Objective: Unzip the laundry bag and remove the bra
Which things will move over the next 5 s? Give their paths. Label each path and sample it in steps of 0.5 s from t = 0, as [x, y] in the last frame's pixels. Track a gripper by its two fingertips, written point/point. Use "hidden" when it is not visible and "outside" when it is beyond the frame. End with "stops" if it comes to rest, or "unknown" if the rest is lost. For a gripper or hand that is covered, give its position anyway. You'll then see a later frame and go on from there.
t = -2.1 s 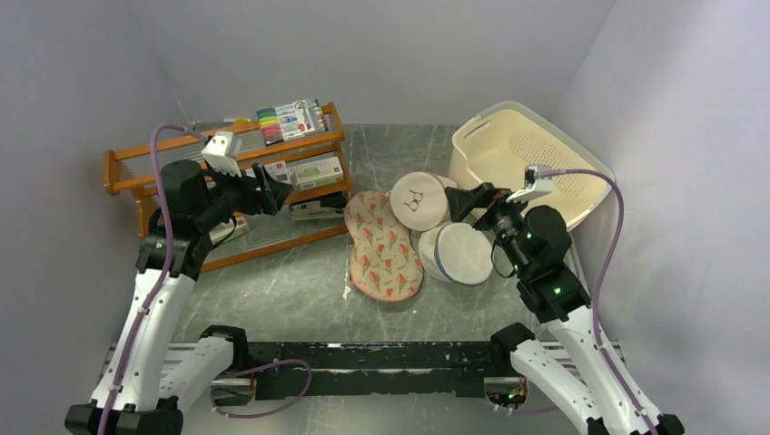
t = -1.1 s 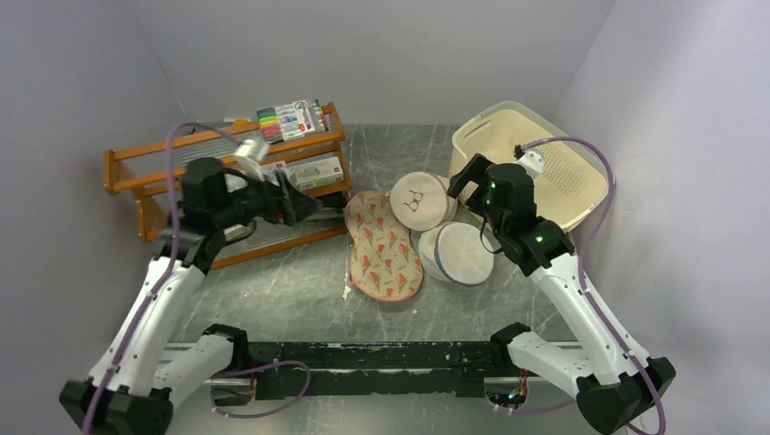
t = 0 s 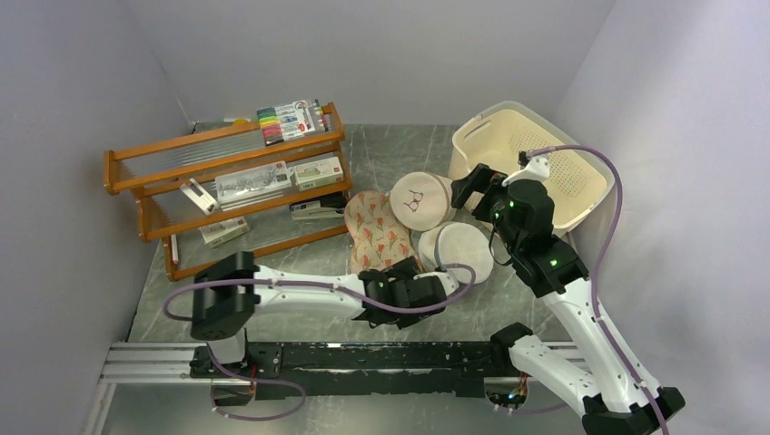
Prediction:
pink floral laundry bag: [383, 246] [380, 242] [371, 248] [368, 262] [366, 268] [360, 270] [353, 272] [349, 271] [350, 270] [346, 271] [341, 269]
round white mesh bag with blue trim: [456, 254] [456, 254] [456, 254] [456, 254] [456, 254] [456, 254] [456, 254] [463, 254] [479, 255] stops
robot's left gripper: [392, 277]/[407, 307] [390, 280]/[397, 295] [376, 282]/[379, 284] [338, 290]/[345, 294] [291, 284]/[322, 288] [312, 263]/[349, 267] [308, 257]/[345, 261] [308, 256]/[344, 260] [340, 262]/[374, 271] [351, 284]/[382, 292] [327, 288]/[357, 288]
robot's right gripper: [454, 182]/[490, 193] [458, 183]/[494, 194] [456, 184]/[491, 195] [415, 200]/[447, 196] [378, 242]/[406, 232] [379, 256]/[401, 249] [338, 291]/[354, 286] [368, 245]/[391, 243] [408, 245]/[434, 245] [389, 244]/[410, 242] [377, 266]/[394, 264]

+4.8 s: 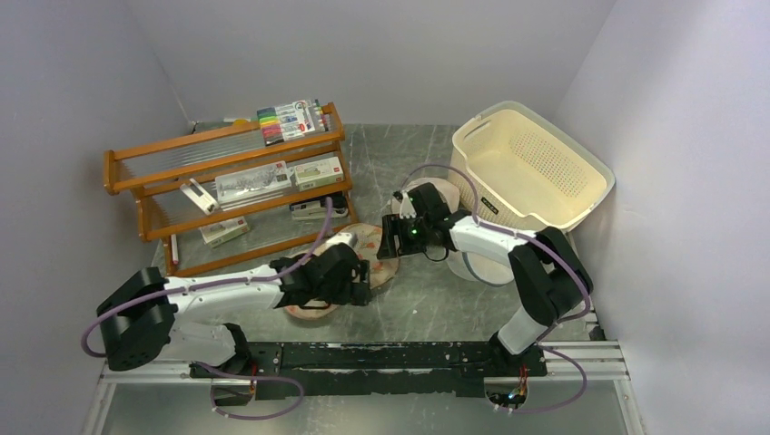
pink floral laundry bag: [343, 270] [338, 267] [331, 260] [331, 260] [329, 261] [317, 264] [324, 269] stops
robot's left gripper: [339, 294]/[370, 297] [334, 281]/[363, 287] [369, 270]/[385, 291] [366, 271]/[380, 290] [365, 277]/[371, 284] [359, 268]/[360, 268] stops
robot's right gripper: [378, 256]/[396, 253] [387, 245]/[411, 240] [418, 226]/[446, 224] [431, 225]/[461, 226] [430, 228]/[461, 229] [400, 245]/[420, 238] [377, 268]/[386, 263] [370, 270]/[375, 266] [367, 271]/[371, 268] stops

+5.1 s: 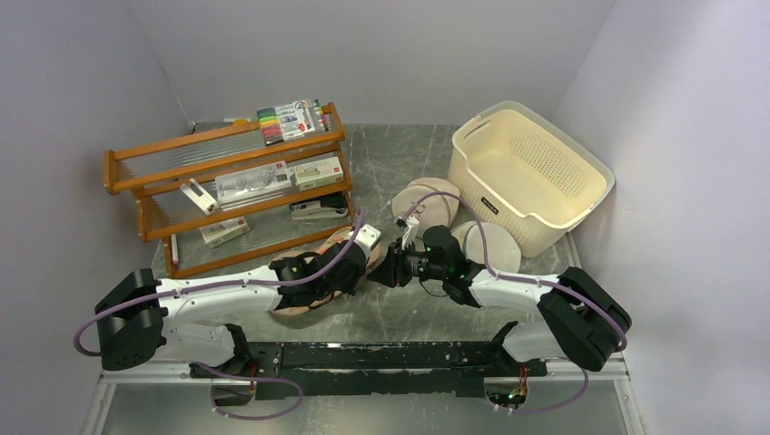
pink floral laundry bag: [325, 269] [325, 269] [326, 270] [331, 273] [338, 277] [343, 277] [349, 277] [347, 281] [356, 267] [350, 270] [347, 273]
robot's left gripper: [358, 271]/[358, 272] [358, 272]/[359, 272] [360, 271]/[360, 271] [367, 281]/[368, 281] [374, 276]/[390, 289] [389, 279]/[391, 281] [390, 285]/[390, 285] [393, 291]/[393, 291] [389, 291]/[389, 291] [377, 293]/[395, 311] [384, 299]/[392, 306]
robot's right gripper: [367, 276]/[371, 274] [367, 274]/[368, 274] [378, 269]/[378, 269] [394, 265]/[395, 265] [398, 273]/[398, 272] [402, 279]/[403, 278] [414, 271]/[415, 270] [409, 259]/[410, 259] [423, 274]/[423, 274] [403, 304]/[404, 304] [399, 303]/[399, 302]

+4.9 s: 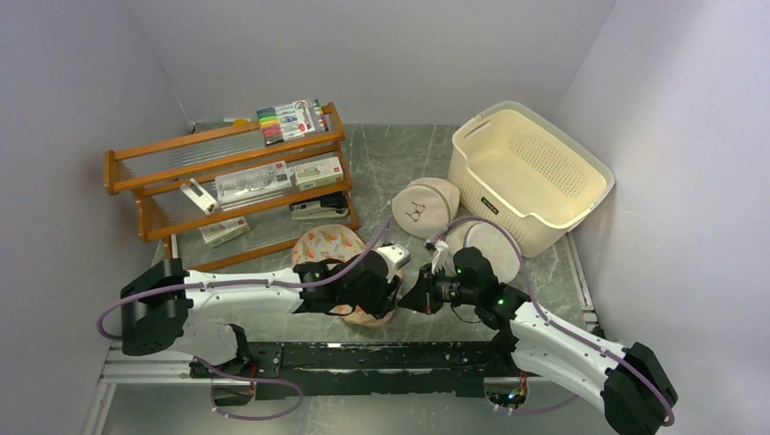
pink floral laundry bag: [347, 273] [348, 274] [341, 279] [353, 275] [359, 278] [361, 278] [359, 276] [360, 267] [372, 262] stops
robot's left gripper: [383, 297]/[394, 308] [385, 305]/[385, 305] [382, 306]/[382, 306] [381, 301]/[389, 307] [396, 298]/[414, 319] [391, 298]/[396, 303] [388, 304]/[388, 304] [376, 307]/[376, 307] [358, 306]/[368, 313] [377, 282]/[402, 303] [381, 277]/[393, 286]
robot's right gripper: [399, 303]/[399, 302] [406, 287]/[407, 287] [390, 265]/[390, 265] [410, 276]/[411, 276] [406, 294]/[406, 294] [405, 295]/[406, 295] [407, 285]/[408, 285] [398, 262]/[399, 262] [402, 276]/[402, 275] stops

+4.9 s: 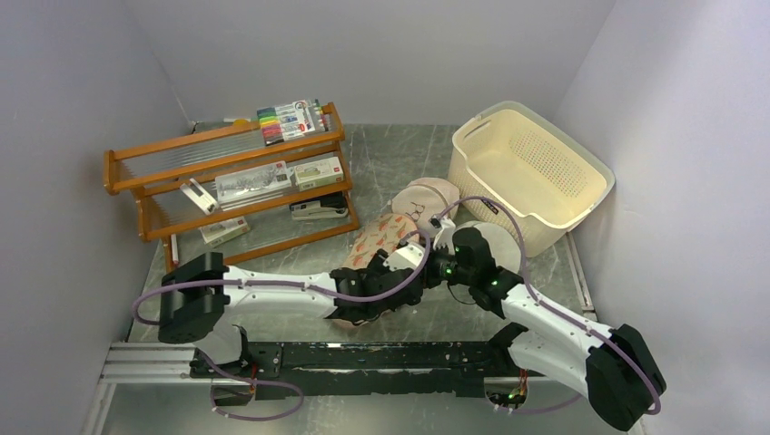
pink floral laundry bag: [377, 267] [369, 269] [360, 275] [355, 281] [347, 282] [343, 282] [341, 280] [345, 280] [341, 279] [338, 271] [326, 271]
robot's left gripper: [379, 275]/[398, 288] [372, 283]/[373, 284] [353, 291]/[357, 294] [369, 279]/[392, 299] [385, 274]/[396, 283] [387, 283]/[387, 283] [382, 291]/[383, 292] [387, 283]/[406, 307] [391, 279]/[399, 287] [382, 287]/[382, 287] [375, 286]/[375, 286]
robot's right gripper: [399, 274]/[400, 273] [405, 275]/[406, 275] [416, 264]/[417, 264] [409, 272]/[410, 272] [407, 275]/[407, 274] [409, 270]/[410, 270] [415, 262]/[415, 262] [410, 277]/[411, 277] [408, 279]/[409, 279] [407, 273]/[408, 273] [391, 259]/[391, 259]

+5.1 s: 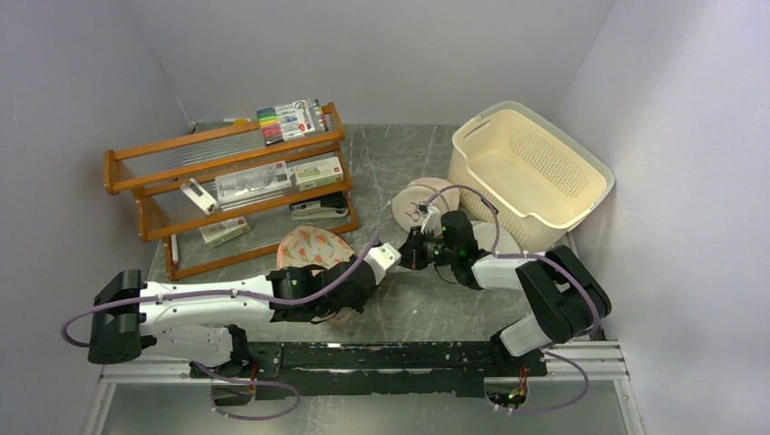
pink floral laundry bag: [324, 272] [359, 270] [364, 272] [362, 272] [361, 272] [360, 273] [360, 275] [368, 267] [375, 263] stops
robot's left gripper: [375, 286]/[375, 286] [371, 284]/[390, 305] [338, 235]/[368, 247] [288, 231]/[323, 234] [285, 233]/[321, 236] [285, 233]/[321, 236] [285, 233]/[321, 237] [290, 235]/[325, 239] [292, 236]/[326, 240] stops
robot's right gripper: [390, 258]/[390, 258] [412, 253]/[419, 253] [400, 244]/[423, 238] [354, 305]/[374, 281] [365, 305]/[377, 288] [354, 299]/[355, 298] [362, 271]/[363, 271] [416, 249]/[417, 249] [440, 233]/[442, 233] [402, 228]/[431, 219] [380, 271]/[400, 264]

